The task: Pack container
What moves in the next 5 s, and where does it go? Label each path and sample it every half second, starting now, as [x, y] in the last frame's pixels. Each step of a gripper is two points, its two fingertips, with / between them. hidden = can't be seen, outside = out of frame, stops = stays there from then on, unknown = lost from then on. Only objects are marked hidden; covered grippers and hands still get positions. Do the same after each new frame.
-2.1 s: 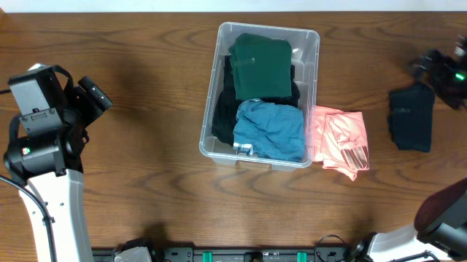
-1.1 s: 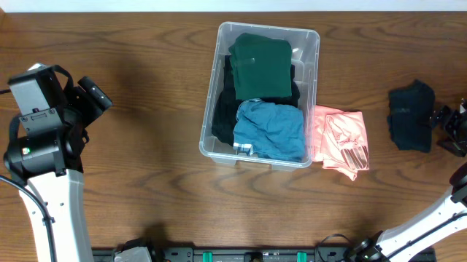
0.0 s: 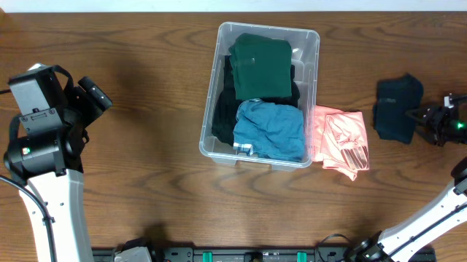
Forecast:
dark navy folded garment: [397, 108] [387, 100] [387, 100] [376, 97] [376, 82] [375, 68] [375, 53] [323, 68] [270, 83] [245, 97] [244, 113]
robot's right gripper: [402, 112]/[405, 123] [395, 106]/[397, 116] [413, 107]/[413, 123] [380, 90]/[385, 102] [375, 103]/[377, 107] [375, 106]/[375, 106] [388, 54]/[388, 54] [301, 56]/[301, 56] [263, 86]/[263, 86] [249, 92]/[249, 92] [261, 110]/[263, 110]

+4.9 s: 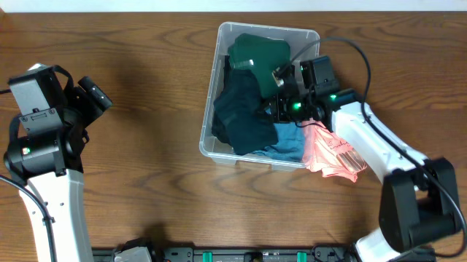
dark navy folded garment: [244, 113] [247, 112] [250, 110] [253, 109] stops
pink printed shirt: [335, 146] [335, 146] [336, 146] [336, 146] [336, 146] [336, 146] [336, 146] [336, 146] [342, 132] [351, 108] [299, 85]
robot's right gripper: [258, 112]/[258, 112] [275, 89]/[285, 91] [261, 89]/[262, 89] [238, 113]/[238, 113] [264, 78]/[282, 75] [363, 82]/[389, 93] [352, 119]/[376, 129] [337, 129]/[352, 138] [337, 139]/[340, 140] [358, 91]/[360, 91] [327, 46]/[328, 45]

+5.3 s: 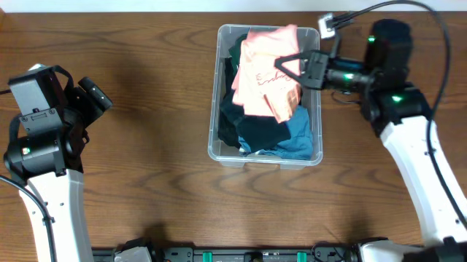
pink printed shirt: [267, 72] [265, 90] [270, 92] [275, 93] [277, 94] stops
robot's right gripper: [282, 63]/[283, 63] [273, 81]/[274, 82] [284, 58]/[297, 63] [276, 61]/[282, 61] [267, 89]/[268, 90] [260, 61]/[287, 59] [298, 53]/[341, 34] [315, 71]/[361, 55] [371, 78]/[431, 67] [391, 111]/[444, 117] [363, 147]/[406, 152]

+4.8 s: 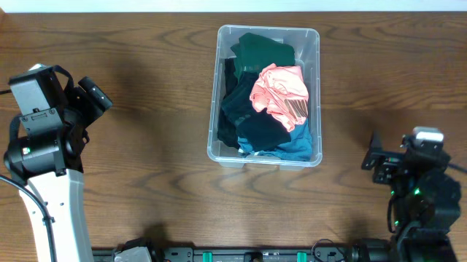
robot's left gripper: [58, 115]/[94, 89] [58, 115]/[94, 89] [58, 115]/[94, 89] [58, 115]/[94, 89] [58, 115]/[94, 89] [59, 116]/[95, 90] [56, 138]/[94, 110] [73, 126]/[117, 112] [109, 161]/[147, 152] [120, 170]/[155, 162] [120, 168]/[156, 160]
robot's right gripper: [377, 132]/[425, 139] [355, 155]/[395, 159] [351, 158]/[390, 162] [347, 160]/[386, 164] stops

